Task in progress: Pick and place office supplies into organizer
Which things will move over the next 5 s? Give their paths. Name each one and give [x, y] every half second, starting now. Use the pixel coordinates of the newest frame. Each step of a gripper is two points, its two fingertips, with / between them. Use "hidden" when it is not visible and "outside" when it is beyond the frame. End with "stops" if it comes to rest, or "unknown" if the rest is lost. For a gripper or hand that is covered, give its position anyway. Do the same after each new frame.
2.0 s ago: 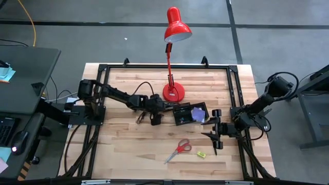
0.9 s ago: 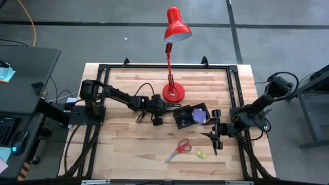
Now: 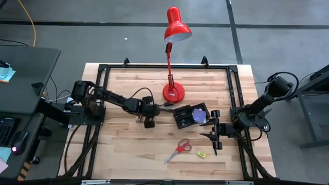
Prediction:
robot's left gripper: [155, 112]/[155, 112] [156, 111]/[156, 112] [158, 106]/[159, 111] [160, 108]/[160, 112] [159, 108]/[159, 109] [158, 110]/[158, 110] [161, 109]/[161, 112] [159, 106]/[159, 112] [159, 108]/[159, 111] [156, 108]/[156, 108] [155, 111]/[155, 111]

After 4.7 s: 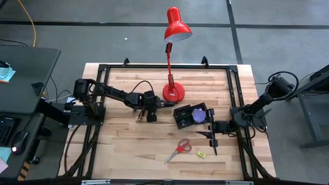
black pen: [163, 108] [163, 109] [163, 110] [162, 110] [162, 110] [162, 110] [162, 110] [162, 110] [162, 115] [161, 121] [161, 124]
robot's left gripper: [155, 108]/[156, 108] [156, 113]/[156, 113] [162, 121]/[161, 122] [157, 115]/[157, 119] [152, 106]/[153, 112] [151, 107]/[152, 113] [153, 108]/[154, 114] [155, 110]/[155, 113] [155, 112]/[155, 113] [155, 118]/[155, 119] [155, 120]/[155, 120]

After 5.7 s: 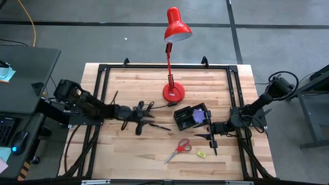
robot's left gripper: [155, 116]/[155, 120] [151, 124]/[151, 127] [150, 123]/[150, 126] [152, 124]/[152, 128] [152, 121]/[153, 128] [152, 123]/[152, 126] [153, 129]/[153, 130] [154, 131]/[154, 131] [152, 130]/[152, 134] [150, 129]/[150, 134] [152, 132]/[152, 132]

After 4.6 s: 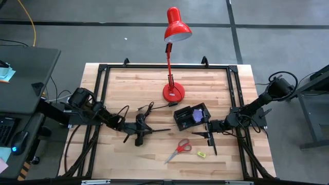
black pen: [159, 131] [161, 133] [161, 133] [160, 135] [160, 135] [160, 135] [160, 134] [160, 134] [160, 134] [160, 135] [160, 137]
robot's left gripper: [151, 129]/[151, 132] [152, 132]/[152, 133] [153, 133]/[153, 133] [154, 132]/[153, 137] [157, 136]/[155, 142] [155, 140]/[152, 146] [155, 141]/[151, 147] stops
robot's right gripper: [191, 133]/[190, 127] [191, 133]/[190, 127] [190, 129]/[190, 123] [191, 132]/[190, 126] [175, 143]/[174, 137] [164, 144]/[164, 139] [161, 139]/[163, 134] [161, 138]/[163, 133] [163, 135]/[164, 130] [159, 138]/[160, 134] [160, 137]/[160, 133]

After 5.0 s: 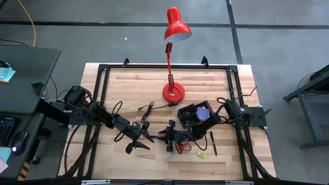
black pen: [160, 137] [160, 137] [157, 140] [164, 142] [170, 144] [169, 143] [167, 141] [166, 141] [169, 139] [173, 134] [170, 120]
robot's left gripper: [154, 143]/[150, 149] [154, 143]/[150, 149] [154, 143]/[151, 149] [158, 140]/[154, 146] [161, 136]/[158, 143] [161, 136]/[159, 143] [161, 135]/[159, 142] [160, 138]/[160, 140] [160, 138]/[160, 139] [163, 133]/[163, 134] [173, 116]/[173, 118]
robot's right gripper: [160, 137]/[160, 133] [159, 138]/[159, 137] [156, 139]/[156, 139] [166, 141]/[166, 141] [172, 143]/[172, 143] [168, 142]/[168, 141] [166, 142]/[167, 141] [166, 141]/[166, 141] [168, 142]/[168, 140] [179, 155]/[180, 151] [191, 162]/[192, 158]

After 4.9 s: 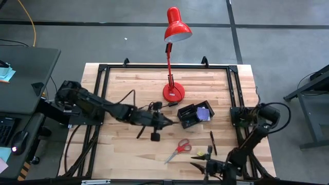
black pen: [169, 123] [175, 107] [177, 102] [177, 106] [179, 108] [183, 109] [185, 110] stops
robot's left gripper: [172, 122]/[172, 123] [173, 101]/[173, 102] [175, 100]/[176, 101] [176, 105]/[176, 106] [178, 107]/[178, 109] [183, 101]/[184, 107] [184, 117]/[183, 121] [165, 141]/[164, 143] [155, 145]/[154, 147] stops
robot's right gripper: [190, 162]/[191, 158] [191, 161]/[192, 157] [190, 160]/[191, 155] [190, 160]/[190, 155] [189, 158]/[190, 154] [188, 157]/[189, 153] [187, 156]/[188, 152] [186, 153]/[188, 149] [177, 141]/[179, 137] [172, 137]/[174, 133] [185, 141]/[188, 138]

